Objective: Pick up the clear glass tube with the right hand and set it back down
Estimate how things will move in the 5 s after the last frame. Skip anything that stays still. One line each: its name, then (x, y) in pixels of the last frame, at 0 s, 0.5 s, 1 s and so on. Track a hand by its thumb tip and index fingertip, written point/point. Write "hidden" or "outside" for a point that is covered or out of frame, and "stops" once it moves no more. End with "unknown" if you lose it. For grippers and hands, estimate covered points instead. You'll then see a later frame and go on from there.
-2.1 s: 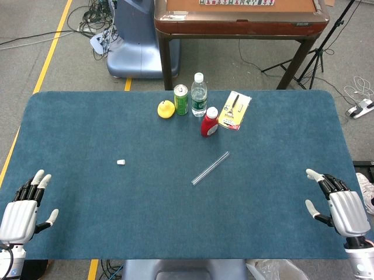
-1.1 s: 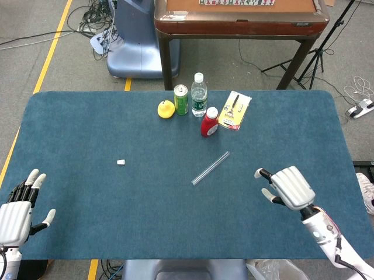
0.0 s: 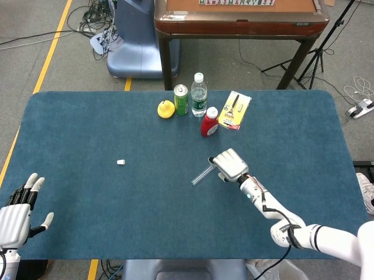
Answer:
clear glass tube: (210, 168) (210, 168) (211, 168) (211, 168) (211, 168) (211, 167) (216, 162) (235, 152) (258, 146) (269, 148) (268, 150)
left robot hand: (51, 213)/(43, 178) (51, 214)/(42, 179) (51, 215)/(42, 180) (51, 215)/(41, 180) (50, 215)/(40, 180) (50, 215)/(40, 180) (56, 205)/(51, 171) (80, 187)/(82, 159) (107, 173)/(115, 153) (127, 172)/(137, 157) (125, 174)/(135, 159)
right robot hand: (220, 174)/(212, 165) (213, 175)/(205, 167) (213, 174)/(206, 167) (211, 174)/(205, 166) (210, 173)/(205, 166) (209, 172)/(204, 166) (213, 168)/(208, 162) (228, 161)/(225, 153) (247, 156)/(245, 147) (258, 157)/(257, 149) (257, 160)/(256, 152)

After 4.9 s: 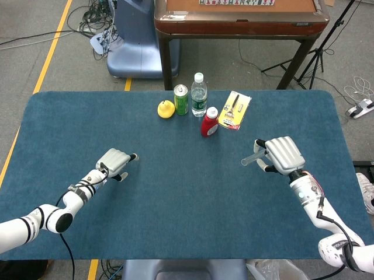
clear glass tube: (269, 150) (267, 152) (266, 152) (268, 152) (271, 153) stops
small white stopper: hidden (121, 162) (114, 162) (114, 163) (113, 162) (113, 162) (113, 162) (113, 162) (113, 162) (113, 162) (115, 158)
left robot hand: (127, 173)/(137, 159) (116, 176)/(124, 162) (107, 174)/(116, 163) (108, 174)/(116, 162) (116, 166)/(121, 156) (115, 164)/(118, 156) (115, 163)/(116, 157) (115, 163)/(116, 158) (115, 163)/(115, 158) (115, 163)/(115, 158) (115, 160)/(116, 155)

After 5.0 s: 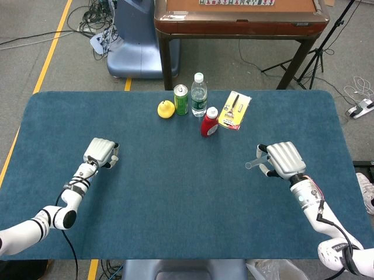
clear glass tube: (273, 155) (249, 153) (222, 152) (206, 152) (196, 151) (190, 150) (187, 151) (187, 151) (186, 152) (186, 150) (195, 152)
small white stopper: (115, 158) (117, 146) (125, 137) (142, 141) (152, 143) (157, 146) (161, 148) (161, 150) (160, 151) (160, 152) (170, 159)
left robot hand: (115, 160)/(116, 155) (116, 149)/(116, 142) (123, 142)/(124, 132) (140, 146)/(142, 137) (150, 147)/(152, 138) (155, 150)/(158, 142) (158, 152)/(161, 144) (159, 154)/(162, 145) (158, 154)/(161, 147) (154, 154)/(161, 137) (139, 154)/(152, 121)
right robot hand: (260, 164)/(259, 156) (236, 161)/(234, 153) (208, 158)/(206, 150) (192, 154)/(190, 147) (181, 153)/(179, 146) (175, 152)/(174, 145) (173, 153)/(172, 145) (172, 154)/(171, 146) (172, 154)/(170, 147) (175, 154)/(173, 147) (189, 157)/(186, 150)

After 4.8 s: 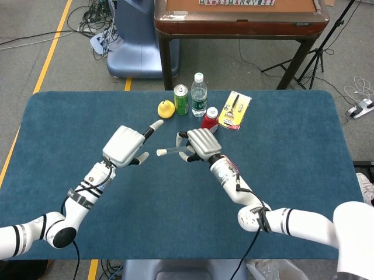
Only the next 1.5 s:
clear glass tube: (187, 148) (206, 157) (204, 166) (203, 173)
small white stopper: (162, 152) (182, 170) (181, 173) (180, 175)
left robot hand: (147, 153)/(162, 121) (127, 154)/(137, 121) (117, 154)/(125, 121) (109, 153)/(115, 120)
right robot hand: (181, 153)/(178, 146) (202, 163)/(199, 156) (198, 160)/(196, 156) (195, 158)/(193, 155)

